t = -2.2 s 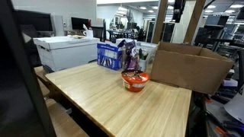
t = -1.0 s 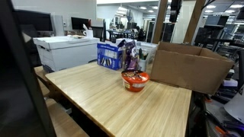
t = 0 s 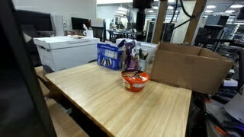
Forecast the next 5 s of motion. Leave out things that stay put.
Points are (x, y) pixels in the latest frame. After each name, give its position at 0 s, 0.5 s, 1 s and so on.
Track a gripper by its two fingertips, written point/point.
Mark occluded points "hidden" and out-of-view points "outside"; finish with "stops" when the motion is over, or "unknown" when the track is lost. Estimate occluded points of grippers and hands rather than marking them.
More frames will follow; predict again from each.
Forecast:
gripper: (140, 35)/(139, 40) (134, 45)/(131, 53) (133, 55)/(126, 65) (133, 61)/(125, 72) (133, 65)/(125, 77) (133, 65)/(126, 77) (133, 71)/(127, 85) (137, 72)/(131, 86) (137, 74)/(132, 90) (137, 76)/(133, 87) (136, 75)/(132, 86)

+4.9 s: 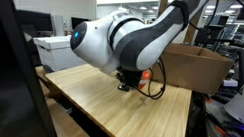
red instant noodle bowl: (136, 79) (134, 77) (130, 72) (130, 74) (130, 76) (130, 78) stops
gripper: (136, 75)/(132, 86) (134, 74)/(129, 84) (131, 68)/(126, 78) (134, 59)/(129, 69) (142, 45)/(136, 55) (135, 47)/(129, 58) (129, 59)/(122, 75) (128, 72)/(124, 88) (128, 75)/(124, 91) (130, 73)/(126, 89) (129, 73)/(126, 89)

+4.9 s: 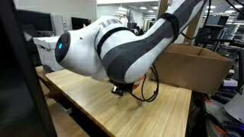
red instant noodle bowl: (130, 78) (130, 78) (130, 78) (130, 78) (131, 77) (132, 77) (133, 76) (134, 76) (136, 75) (138, 75) (138, 75)
gripper: (130, 73)/(126, 89) (129, 71)/(124, 88) (129, 70)/(124, 86) (129, 71)/(124, 86) (129, 70)/(124, 85) (130, 68)/(124, 82) (131, 69)/(125, 83) (131, 69)/(125, 83) (133, 71)/(128, 81) (136, 71)/(131, 80) (137, 70)/(132, 79)

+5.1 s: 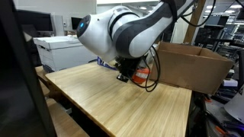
red instant noodle bowl: (138, 75) (137, 75) (135, 73) (134, 73) (134, 73) (135, 75) (135, 77) stops
gripper: (136, 70)/(132, 78) (135, 69)/(129, 78) (133, 69)/(127, 76) (132, 69)/(126, 75) (134, 69)/(128, 73) (137, 71)/(130, 75) (139, 74)/(131, 80) (138, 74)/(131, 79) (135, 77)/(132, 79) (134, 81)/(134, 81) (135, 81)/(134, 82)

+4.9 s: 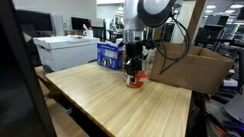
gripper: (135, 81)/(134, 82) (134, 80)/(133, 80) (134, 73)/(134, 73) (136, 69)/(136, 69) (134, 68)/(133, 71) (132, 67)/(127, 77) (134, 67)/(126, 83) (131, 72)/(124, 88) (133, 72)/(127, 88) stops

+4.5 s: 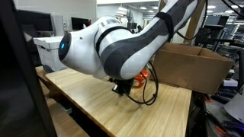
red instant noodle bowl: (135, 78) (135, 78) (135, 78) (136, 77) (138, 76) (139, 75) (140, 74) (140, 73) stops
gripper: (133, 73)/(128, 89) (134, 72)/(129, 88) (135, 71)/(129, 87) (136, 71)/(130, 86) (137, 71)/(130, 86) (138, 68)/(132, 83) (140, 67)/(134, 81) (141, 67)/(136, 81) (141, 66)/(136, 79) (140, 64)/(135, 77) (137, 65)/(131, 78)

